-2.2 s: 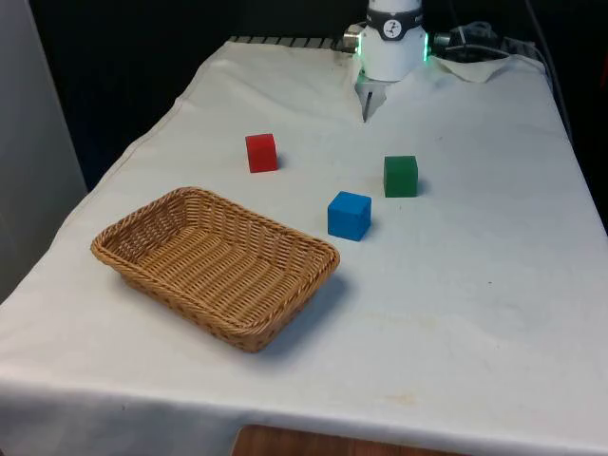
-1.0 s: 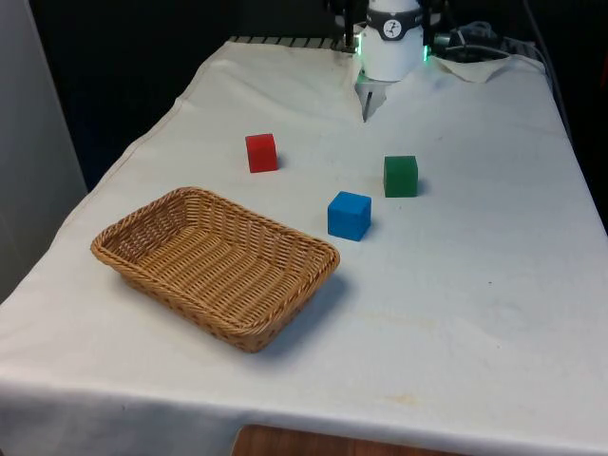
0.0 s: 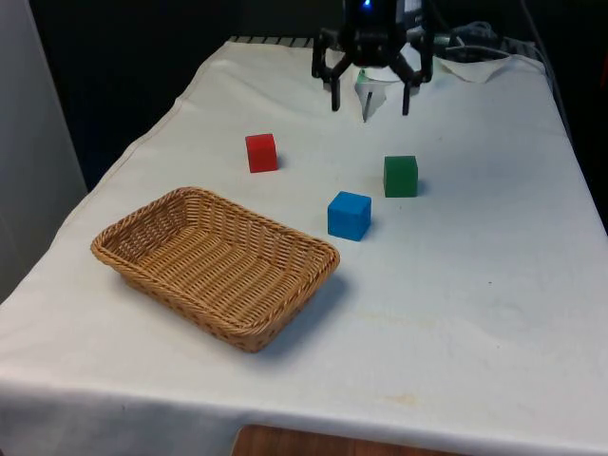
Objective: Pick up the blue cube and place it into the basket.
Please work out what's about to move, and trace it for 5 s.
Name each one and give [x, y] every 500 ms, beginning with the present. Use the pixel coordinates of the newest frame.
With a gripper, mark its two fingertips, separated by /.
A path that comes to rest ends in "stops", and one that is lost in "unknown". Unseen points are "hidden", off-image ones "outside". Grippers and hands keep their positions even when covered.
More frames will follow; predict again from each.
blue cube: [349, 216] [349, 216] [349, 216] [349, 216] [349, 216] [349, 216] [348, 215] [347, 206] [348, 177] [348, 158] [344, 143]
black two-finger gripper: [335, 110]/[405, 115] [318, 145]/[385, 150] [316, 166]/[382, 173] [317, 182]/[382, 189] [317, 202]/[381, 209] [320, 217]/[377, 224] [325, 225]/[370, 231] [326, 218]/[366, 223] [327, 191]/[369, 194] [327, 172]/[370, 176] [322, 157]/[366, 161]

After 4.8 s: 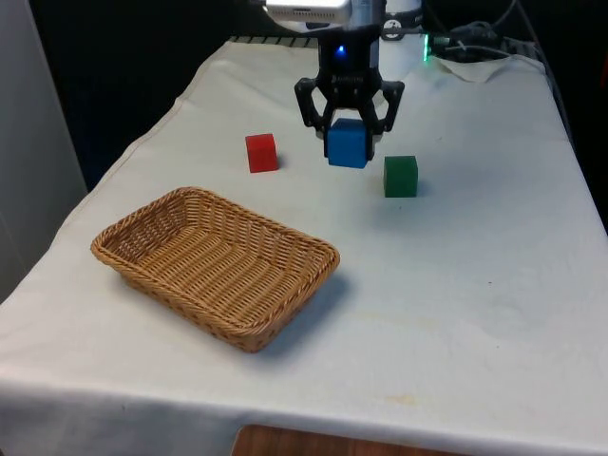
blue cube: [348, 142] [338, 143] [316, 144] [289, 155] [257, 172] [224, 195] [200, 221] [188, 242] [185, 248] [181, 255] [180, 259]
black two-finger gripper: [326, 157]/[370, 161] [316, 157]/[360, 161] [295, 158]/[338, 162] [267, 167]/[312, 174] [235, 184]/[279, 192] [203, 206]/[246, 217] [179, 230]/[220, 242] [166, 248]/[208, 262] [164, 250]/[208, 265] [161, 252]/[207, 267] [156, 247]/[212, 267]

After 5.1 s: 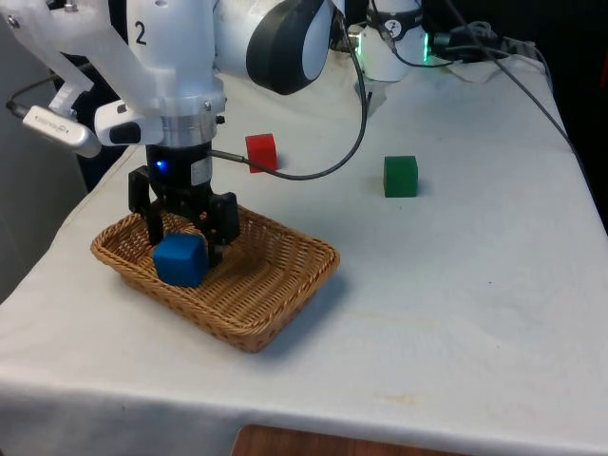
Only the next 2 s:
black two-finger gripper: [155, 244]/[215, 266] [153, 223]/[216, 243] [175, 193]/[241, 214] [195, 152]/[267, 171] [213, 104]/[291, 122]

